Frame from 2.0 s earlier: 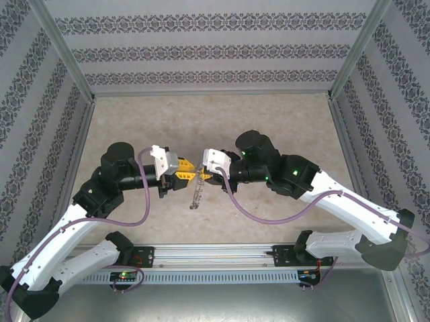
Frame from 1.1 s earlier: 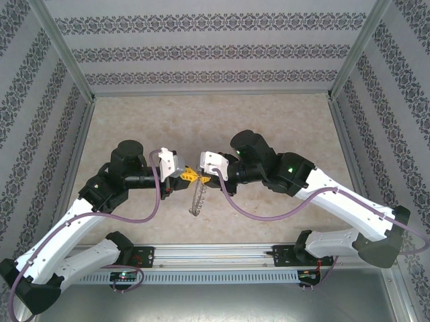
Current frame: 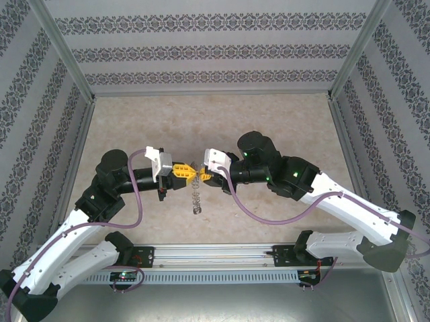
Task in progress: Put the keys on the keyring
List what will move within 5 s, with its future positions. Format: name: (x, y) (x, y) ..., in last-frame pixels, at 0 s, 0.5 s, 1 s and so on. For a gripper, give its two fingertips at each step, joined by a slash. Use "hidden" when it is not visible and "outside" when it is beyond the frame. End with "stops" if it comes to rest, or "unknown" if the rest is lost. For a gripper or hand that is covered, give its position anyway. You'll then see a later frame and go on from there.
metal disc with keyrings: (196, 188) (194, 187) (192, 186) (191, 185) (194, 187) (196, 187) (197, 180) (196, 167) (197, 161) (201, 166) (205, 171)
key with black tag: hidden hidden hidden (200, 174) hidden hidden hidden hidden hidden hidden (218, 196)
robot's left gripper: (196, 173)/(196, 174) (196, 174)/(196, 174) (195, 172)/(195, 172) (194, 170)/(194, 170) (193, 170)/(193, 170) (194, 174)/(194, 174) (192, 165)/(197, 177) (172, 156)/(190, 175) (165, 157)/(186, 172) (168, 157)/(188, 171) (160, 154)/(183, 163)
robot's right gripper: (200, 177)/(200, 175) (197, 177)/(197, 176) (199, 183)/(200, 175) (193, 182)/(194, 173) (199, 174)/(199, 173) (200, 172)/(201, 171) (204, 170)/(205, 169) (204, 155)/(205, 154) (202, 160)/(203, 159) (216, 184)/(218, 183) (229, 169)/(250, 159)

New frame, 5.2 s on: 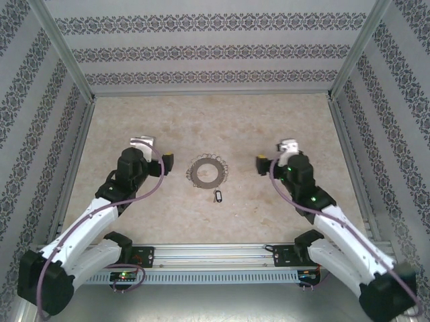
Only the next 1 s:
robot's left gripper: (144, 149)/(169, 154) (124, 155)/(148, 153) (125, 155)/(148, 154)
robot's right gripper: (260, 156)/(285, 152) (282, 158)/(306, 159) (280, 149)/(303, 150)

